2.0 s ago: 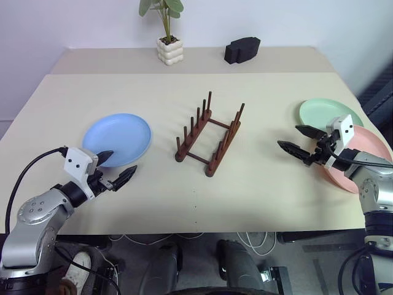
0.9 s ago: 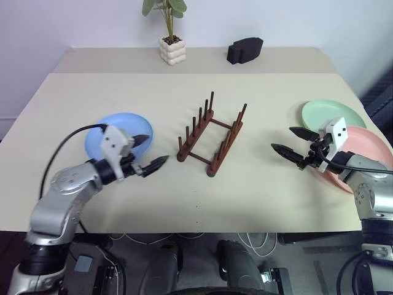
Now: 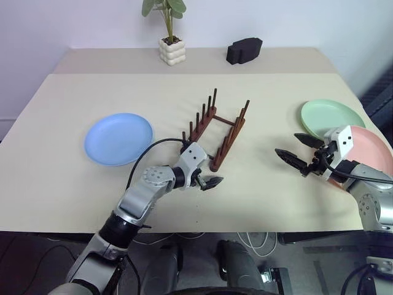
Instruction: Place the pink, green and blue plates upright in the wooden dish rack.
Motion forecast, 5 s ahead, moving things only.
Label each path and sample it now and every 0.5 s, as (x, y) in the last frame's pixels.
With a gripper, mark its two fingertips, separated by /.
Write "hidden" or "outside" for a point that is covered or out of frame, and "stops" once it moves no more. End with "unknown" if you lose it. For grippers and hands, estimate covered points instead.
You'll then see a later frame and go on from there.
wooden dish rack: (214, 133) (227, 128) (235, 135) (236, 141) (235, 144) (235, 144) (235, 143) (232, 134) (232, 132) stops
left gripper: (206, 157)/(223, 178) (211, 160)/(217, 165) (208, 159)/(213, 168) (203, 161)/(206, 170) (196, 151)/(201, 174) (192, 176)/(193, 179) (206, 173)/(208, 175) (199, 157)/(200, 159) (202, 158)/(203, 160) (209, 166)/(210, 168) (220, 175)/(221, 177)
right gripper: (294, 134)/(275, 149) (294, 135)/(274, 150) (295, 151)/(278, 167) (297, 146)/(278, 163) (299, 146)/(279, 162) (279, 167)/(277, 170) (267, 167)/(266, 169) (261, 157)/(261, 159) (278, 156)/(272, 161) (307, 157)/(292, 169) (332, 162)/(308, 179)

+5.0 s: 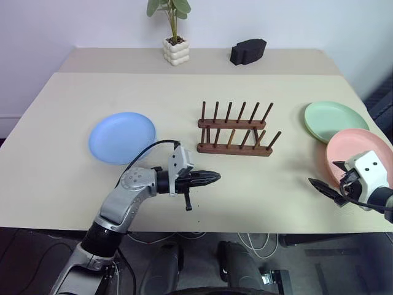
pink plate: (362, 162) (362, 162) (359, 163) (346, 50) (277, 61) (277, 74) (278, 85) (281, 96) (277, 110) (276, 112) (272, 111)
left gripper: (220, 175)/(221, 177) (227, 183)/(227, 184) (229, 182)/(230, 184) (229, 172)/(230, 174) (220, 164)/(220, 166) (217, 161)/(218, 162) (216, 158)/(217, 160) stops
right gripper: (332, 162)/(308, 179) (336, 172)/(322, 179) (333, 178)/(330, 180) (324, 84)/(316, 88) (285, 75)/(274, 80) (288, 82)/(277, 85) (292, 90)/(282, 91) (298, 95)/(289, 95) (298, 96)/(291, 95) (335, 106)/(327, 105) (334, 124)/(314, 140)

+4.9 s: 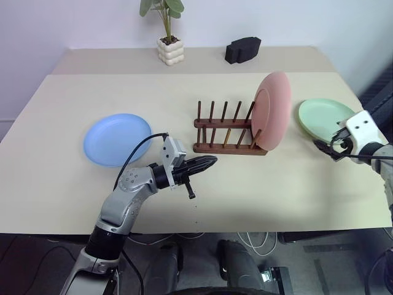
pink plate: (272, 111) (272, 111) (272, 111) (272, 111) (272, 111) (272, 111) (272, 111) (276, 110) (273, 110) (287, 112) (287, 112)
green plate: (331, 122) (333, 122) (354, 103) (364, 3) (275, 41) (261, 63) (253, 80) (251, 91) (241, 110) stops
left gripper: (217, 157)/(217, 159) (215, 158)/(216, 160) (214, 159)/(214, 160) (216, 158)/(216, 160) (214, 159)/(214, 161) (213, 159)/(214, 161) (212, 159)/(213, 161) (212, 159)/(213, 161) (212, 159)/(213, 161) (212, 159)/(213, 161) (133, 109)/(157, 119)
right gripper: (337, 123)/(314, 141) (323, 130)/(316, 137) (332, 116)/(329, 119) (335, 0)/(324, 0) (293, 47)/(282, 45) (278, 65)/(268, 63) (269, 78)/(259, 77) (265, 90)/(255, 88) (260, 92)/(249, 90) (271, 65)/(259, 68) (247, 66)/(227, 98)

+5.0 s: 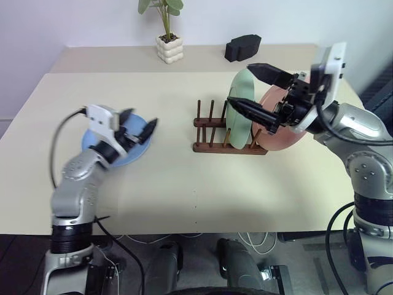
blue plate: (117, 140) (117, 140) (119, 133) (124, 101) (168, 52) (184, 53) (185, 58) (181, 47) (183, 29) (191, 60) (199, 79)
left gripper: (133, 109)/(157, 119) (76, 135)/(93, 130) (81, 132)/(91, 130) (88, 102)/(91, 102) (124, 41)/(128, 39) (139, 38)/(143, 37) (133, 37)/(148, 34) (40, 20)/(69, 7) (88, 88)/(118, 94) (130, 127)/(154, 143) (136, 133)/(159, 149)
right gripper: (247, 66)/(227, 98) (229, 71)/(212, 108) (228, 74)/(212, 112) (223, 77)/(207, 116) (195, 82)/(187, 121) (181, 98)/(179, 119) (178, 104)/(179, 112) (173, 93)/(172, 98) (188, 63)/(176, 67) (198, 69)/(184, 70) (206, 79)/(192, 79)

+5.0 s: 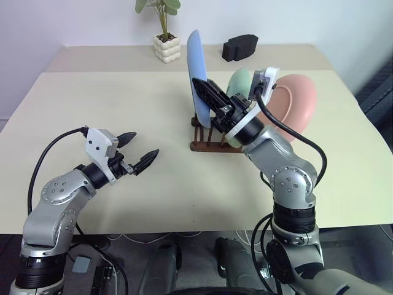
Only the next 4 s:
pink plate: (284, 112) (284, 112) (284, 112) (284, 112) (284, 112) (284, 112) (284, 112) (273, 110) (269, 109)
blue plate: (199, 79) (205, 87) (205, 108) (205, 99) (207, 106) stops
left gripper: (136, 133)/(159, 149) (136, 132)/(160, 149) (138, 133)/(161, 149) (140, 134)/(162, 150) (141, 134)/(164, 151) (151, 135)/(172, 153) (169, 142)/(187, 163) (172, 143)/(189, 164) (140, 134)/(162, 150)
right gripper: (206, 79)/(192, 79) (211, 81)/(200, 79) (212, 83)/(192, 78) (211, 50)/(183, 67) (220, 46)/(191, 69) (303, 47)/(293, 55) (317, 79)/(314, 82) (301, 84)/(298, 87) (314, 100)/(311, 103)

